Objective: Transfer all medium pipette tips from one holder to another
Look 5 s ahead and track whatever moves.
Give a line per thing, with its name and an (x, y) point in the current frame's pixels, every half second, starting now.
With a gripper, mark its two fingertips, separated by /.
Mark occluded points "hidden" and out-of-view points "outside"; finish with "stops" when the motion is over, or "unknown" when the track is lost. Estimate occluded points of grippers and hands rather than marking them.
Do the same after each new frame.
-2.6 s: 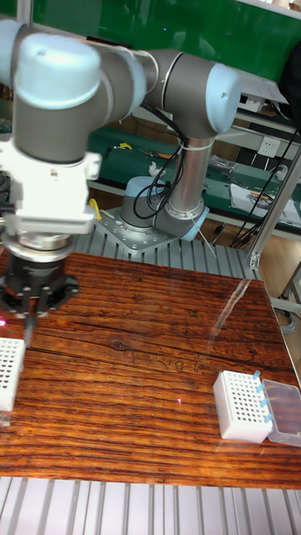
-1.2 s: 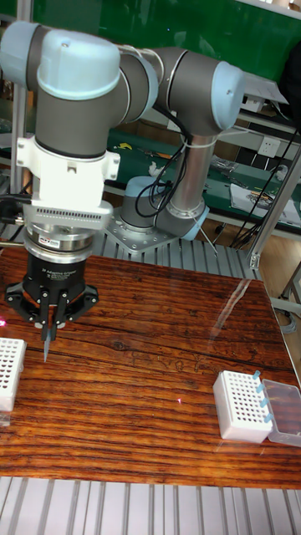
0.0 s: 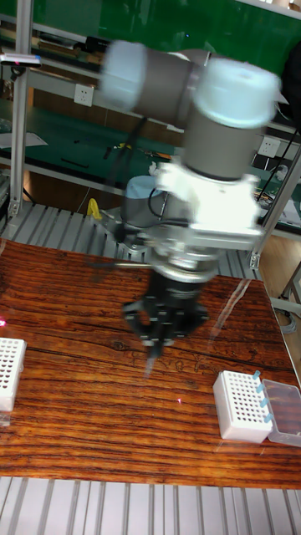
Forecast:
blue pipette tip: (151, 361) (168, 359) (190, 357) (233, 358) (247, 360) (254, 362) (254, 366) (253, 371) (251, 374) stops
black two-finger gripper: (149, 356)/(157, 357) (167, 352)/(175, 353) (191, 349)/(198, 351) (235, 349)/(242, 351) (249, 352)/(256, 354) (255, 356)/(262, 357) (255, 360)/(262, 362) (253, 365)/(260, 366) (252, 368)/(258, 370) (251, 370)/(258, 371) (251, 371)/(258, 372)

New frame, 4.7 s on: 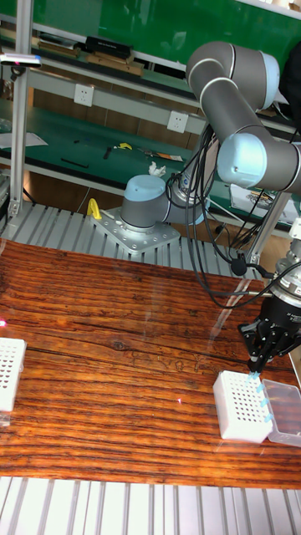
blue pipette tip: (251, 376) (250, 376) (248, 381) (245, 387) (243, 391) stops
black two-finger gripper: (251, 370)/(258, 372) (251, 371)/(258, 372) (242, 367)/(250, 368) (233, 363)/(242, 364) (220, 359)/(230, 360) (194, 359)/(205, 359) (164, 360)/(176, 359) (121, 363)/(134, 363) (86, 366)/(103, 365) (66, 366)/(87, 366) (45, 367)/(71, 366)

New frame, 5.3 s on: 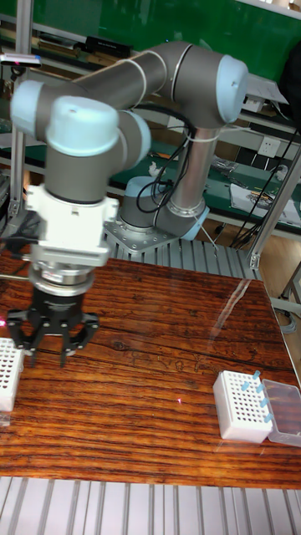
black two-finger gripper: (32, 367)/(62, 367) (9, 363)/(29, 364) (0, 363)/(13, 363) (0, 363)/(8, 364) (0, 364)/(3, 365) (0, 366)/(3, 367) (0, 369)/(3, 369) (0, 370)/(2, 371) (0, 372)/(1, 372) (0, 372)/(0, 372) (0, 366)/(0, 366)

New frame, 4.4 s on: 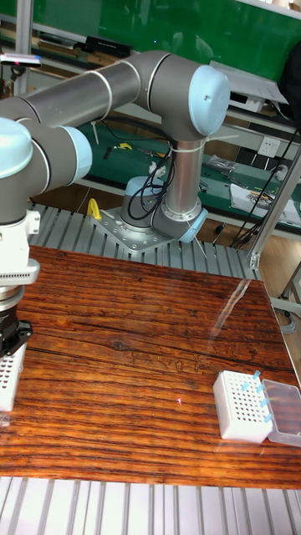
blue pipette tip: hidden hidden hidden hidden hidden hidden (62, 361) (96, 374) (130, 387) (169, 395) (215, 397)
black two-finger gripper: (0, 373)/(0, 374) (0, 367)/(0, 367) (0, 361)/(1, 361) (0, 354)/(1, 355) (20, 356)/(24, 357) (40, 358)/(46, 359) (60, 359)/(69, 361) (94, 371)/(103, 372) (129, 383)/(137, 384) (168, 390)/(176, 391) (215, 392)/(223, 393)

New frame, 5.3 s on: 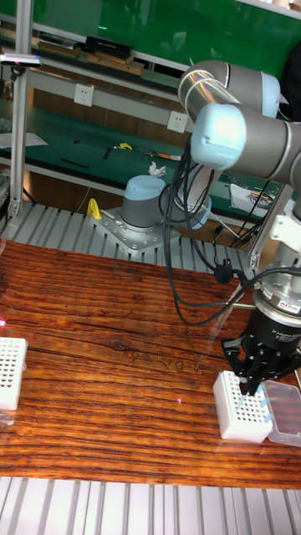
blue pipette tip: (243, 398) (236, 394) (250, 392) (265, 393) (261, 393) (258, 395) (257, 396) (256, 396) (256, 397) (255, 397) (253, 398)
black two-finger gripper: (243, 393)/(251, 394) (238, 389)/(246, 391) (253, 388)/(260, 389) (267, 389)/(275, 390) (262, 388)/(269, 390) (260, 390)/(267, 391) (259, 390)/(266, 392) (258, 391)/(266, 393) (258, 392)/(265, 393) (257, 392)/(264, 393) (255, 392)/(262, 393)

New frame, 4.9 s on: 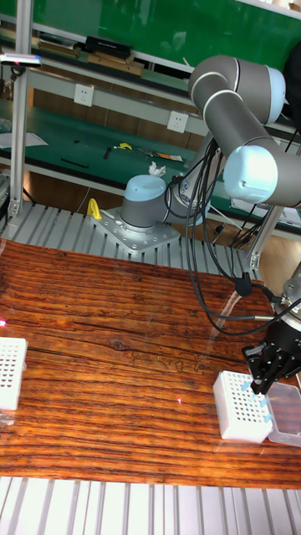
blue pipette tip: (253, 398) (249, 406) (247, 410) stops
black two-finger gripper: (255, 392)/(262, 393) (253, 392)/(266, 393) (241, 390)/(255, 390) (221, 388)/(233, 387) (202, 385)/(214, 383) (191, 384)/(201, 382) (179, 383)/(189, 381) (152, 380)/(163, 378) (115, 375)/(127, 374) (73, 373)/(87, 372) (27, 373)/(42, 373)

